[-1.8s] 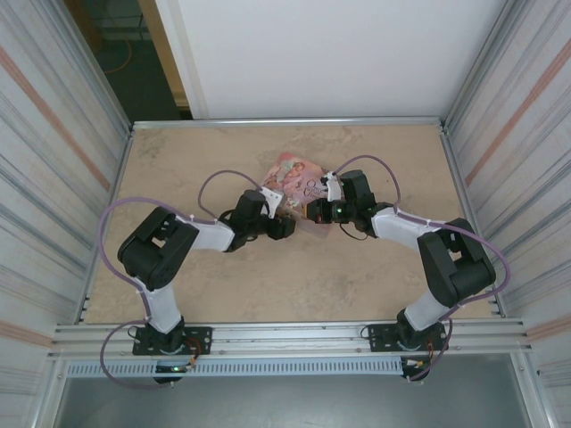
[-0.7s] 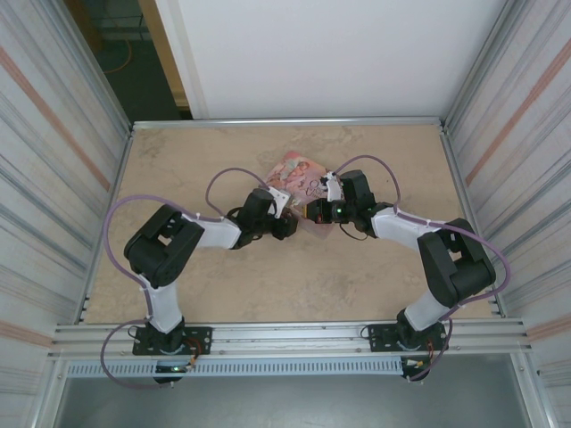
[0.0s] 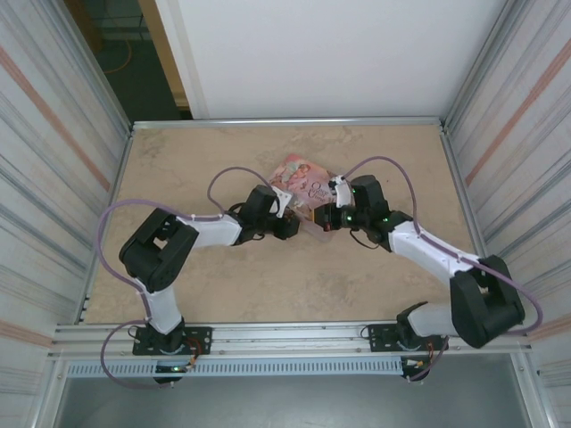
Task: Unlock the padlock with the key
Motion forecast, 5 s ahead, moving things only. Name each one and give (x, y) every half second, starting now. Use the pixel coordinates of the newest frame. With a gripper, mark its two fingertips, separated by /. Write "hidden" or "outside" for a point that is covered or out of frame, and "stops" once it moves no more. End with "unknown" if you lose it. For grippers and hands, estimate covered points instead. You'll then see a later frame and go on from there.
robot's left gripper: (294, 224)/(299, 226) (296, 231)/(301, 231) (299, 233)/(304, 232) (301, 232)/(306, 231) (301, 232)/(306, 230) (301, 232)/(306, 231) (302, 232)/(306, 230) (302, 227)/(307, 226) (300, 223)/(305, 221) (297, 238)/(307, 234) (285, 234)/(299, 230)
robot's right gripper: (312, 214)/(312, 214) (318, 248)/(318, 248) (314, 255)/(314, 255) (311, 248)/(311, 248) (312, 243)/(312, 243) (309, 239)/(309, 239) (308, 237)/(308, 237) (307, 231)/(307, 231) (303, 225)/(304, 225) (303, 236)/(303, 236) (302, 237)/(303, 237)

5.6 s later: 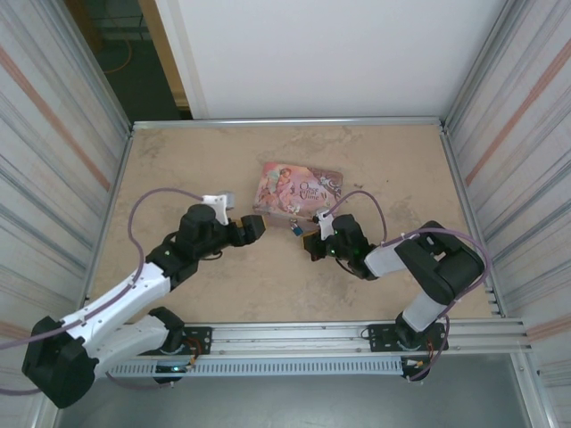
robot's left gripper: (246, 222)/(265, 221) (244, 238)/(259, 233) (248, 239)/(262, 232) (260, 238)/(269, 230) (272, 233)/(278, 226) (284, 236)/(290, 230) (291, 239)/(296, 233) (295, 236)/(298, 231) (297, 235)/(299, 233) (296, 231)/(297, 230) (293, 236)/(293, 235)
robot's right gripper: (302, 237)/(303, 237) (302, 239)/(302, 239) (302, 241)/(302, 241) (302, 242)/(302, 242) (301, 242)/(301, 242) (301, 242)/(301, 242) (300, 242)/(300, 242) (300, 241)/(300, 242) (300, 241)/(300, 241) (303, 233)/(307, 234) (309, 234)/(319, 230)

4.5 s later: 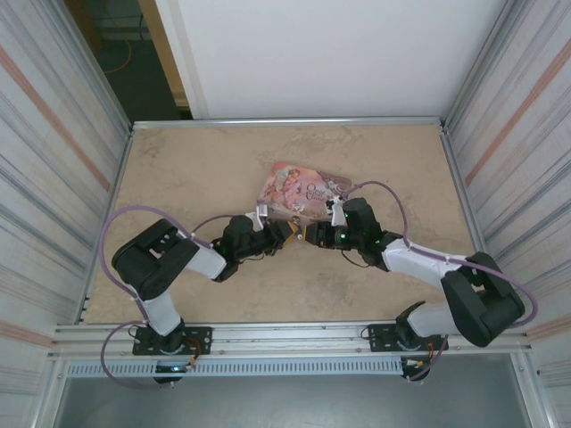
small blue padlock: (296, 232) (294, 235) (295, 235) (295, 235) (295, 235) (295, 235) hidden hidden hidden (297, 241) (304, 243)
small silver key: (300, 237) (296, 242) (297, 242) (297, 242) (297, 242) (297, 242) hidden hidden hidden hidden (310, 248)
robot's left gripper: (296, 231)/(297, 230) (293, 236)/(293, 235) (292, 234)/(293, 233) (293, 234)/(294, 233) (293, 235)/(294, 234) (294, 234)/(294, 233) (294, 234)/(295, 233) (294, 232)/(294, 231) (294, 231)/(295, 230) (297, 244)/(298, 243) (301, 251)/(306, 243)
robot's right gripper: (303, 233)/(307, 233) (309, 235)/(320, 230) (305, 255)/(317, 237) (307, 256)/(313, 237) (305, 254)/(309, 240) (300, 249)/(303, 239) (297, 242)/(298, 239) (298, 237)/(298, 237) (299, 236)/(299, 236) (302, 249)/(302, 249) (310, 251)/(310, 251)

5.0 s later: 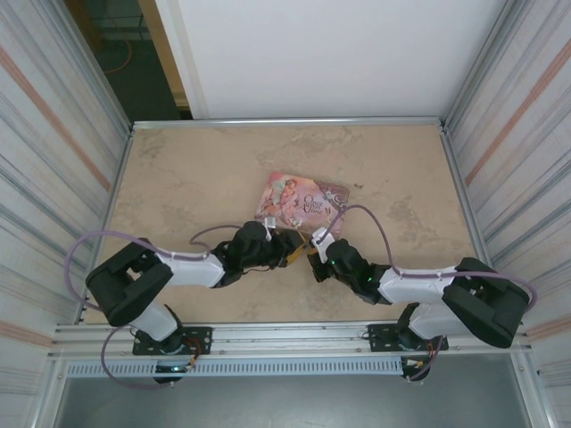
small silver key: (310, 248) (311, 249) (301, 257) (295, 257) (292, 254) (293, 250) (296, 247) (301, 244) stops
robot's left gripper: (301, 251)/(306, 242) (277, 233)/(287, 226) (258, 229)/(272, 224) (232, 223)/(251, 215) (230, 208)/(249, 202) (251, 201)/(265, 197) (263, 210)/(275, 208) (265, 220)/(275, 218) (263, 226)/(273, 223) (271, 212)/(281, 211) (290, 218)/(298, 217)
robot's right gripper: (310, 251)/(310, 251) (314, 249)/(314, 249) (314, 258)/(315, 258) (317, 253)/(320, 253) (312, 248)/(325, 246) (309, 242)/(330, 240) (315, 233)/(336, 233) (316, 222)/(335, 223) (322, 212)/(339, 213) (330, 220)/(347, 221) (322, 225)/(338, 224)

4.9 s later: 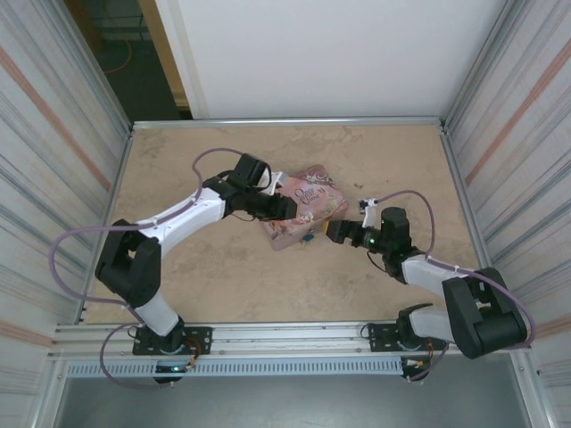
robot's right gripper: (325, 224)/(341, 224) (316, 232)/(328, 230) (310, 232)/(320, 230) (306, 234)/(314, 231) (305, 234)/(312, 230) (306, 235)/(312, 231) (308, 236)/(312, 234) (311, 236)/(311, 236) (313, 236)/(313, 236) (319, 232)/(319, 232) (319, 230)/(319, 230)

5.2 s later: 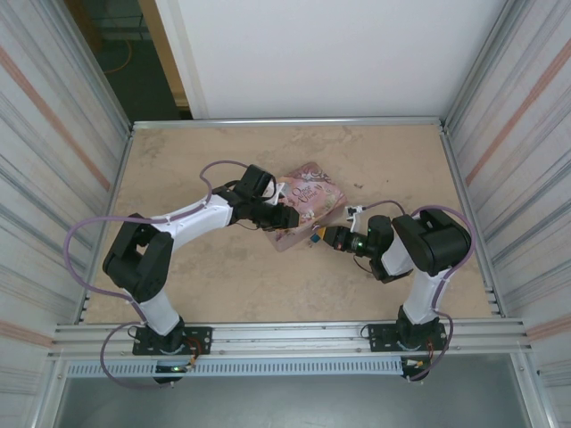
small blue padlock: (316, 237) (317, 230) (322, 219) (326, 218) (329, 218) (330, 222) (330, 237) (333, 253) (337, 268) (337, 280) (332, 284)
small silver key: (310, 244) (311, 237) (316, 226) (320, 225) (324, 225) (325, 230) (326, 245) (330, 261) (334, 277) (335, 289) (331, 293)
robot's left gripper: (292, 227)/(299, 226) (292, 227)/(299, 226) (291, 227)/(299, 225) (282, 226)/(293, 224) (267, 219)/(280, 217) (233, 215)/(251, 212) (215, 217)/(238, 215) (199, 220)/(222, 215) (194, 221)/(218, 214) stops
robot's right gripper: (319, 230)/(319, 230) (320, 223)/(320, 223) (326, 213)/(326, 213) (331, 211)/(331, 211) (333, 213)/(333, 213) (334, 217)/(334, 217) (334, 229)/(334, 229) (336, 242)/(337, 242) (343, 264)/(343, 264) (338, 275)/(339, 275) (328, 279)/(329, 279)

